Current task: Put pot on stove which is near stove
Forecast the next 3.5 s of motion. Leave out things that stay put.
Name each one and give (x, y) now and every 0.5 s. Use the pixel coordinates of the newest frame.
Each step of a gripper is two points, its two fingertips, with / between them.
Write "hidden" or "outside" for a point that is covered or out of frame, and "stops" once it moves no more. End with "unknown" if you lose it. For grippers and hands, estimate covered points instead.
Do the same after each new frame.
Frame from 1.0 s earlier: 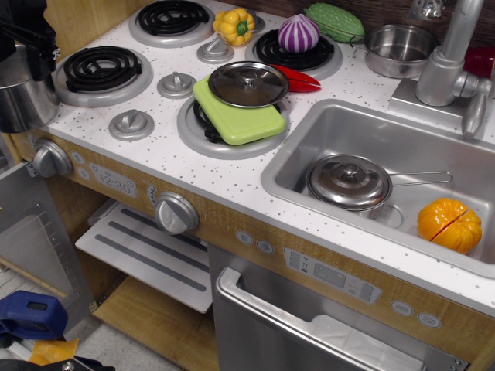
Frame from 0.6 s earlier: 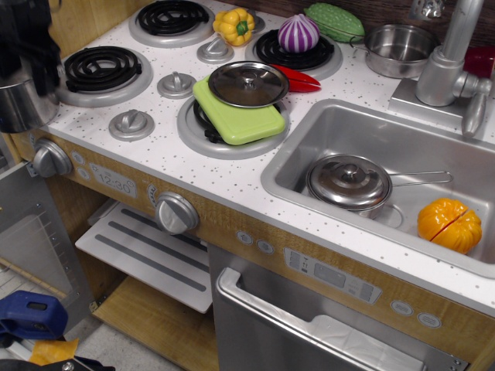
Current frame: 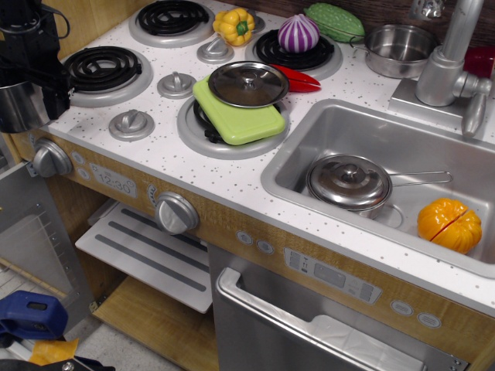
tall steel pot: (19, 90) (17, 92) (15, 94) (18, 85) (26, 72) (49, 44) (68, 35) (81, 33)
black robot gripper: (56, 118)/(11, 96) (48, 116)/(22, 101) (40, 114)/(33, 107) (43, 108)/(36, 101) (52, 94)/(45, 88) (75, 71)/(68, 65) (93, 60)/(85, 54) (104, 60)/(97, 53)

